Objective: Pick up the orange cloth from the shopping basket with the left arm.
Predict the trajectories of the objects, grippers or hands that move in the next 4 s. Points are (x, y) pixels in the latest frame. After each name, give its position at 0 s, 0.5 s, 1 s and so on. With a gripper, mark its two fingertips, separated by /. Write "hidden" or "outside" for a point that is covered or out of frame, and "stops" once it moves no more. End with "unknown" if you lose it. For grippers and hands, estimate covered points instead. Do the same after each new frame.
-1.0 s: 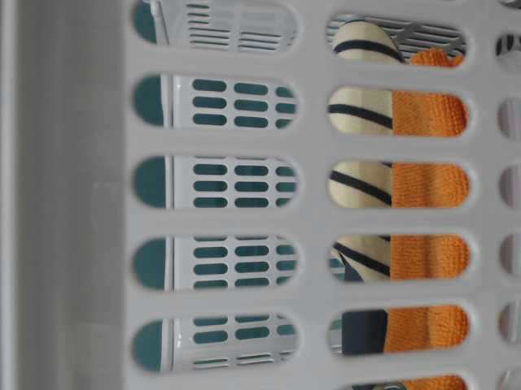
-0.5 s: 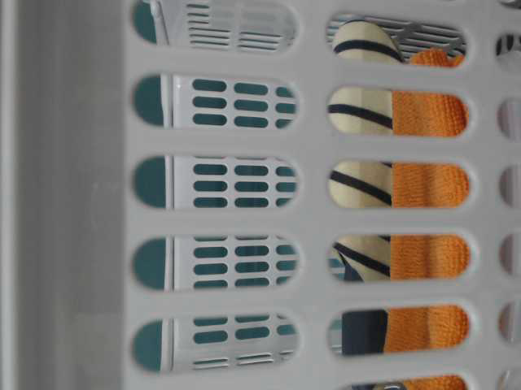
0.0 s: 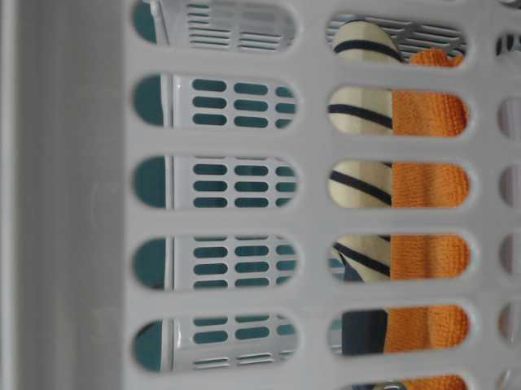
orange cloth: (436, 226) (436, 226) (438, 227) (438, 232) (334, 238) (69, 244) hidden hidden hidden
black robot gripper: (165, 299)/(159, 288) (243, 256)/(237, 242) (433, 234)/(403, 226) (472, 243)/(446, 229) (429, 241)/(415, 232) outside outside outside outside

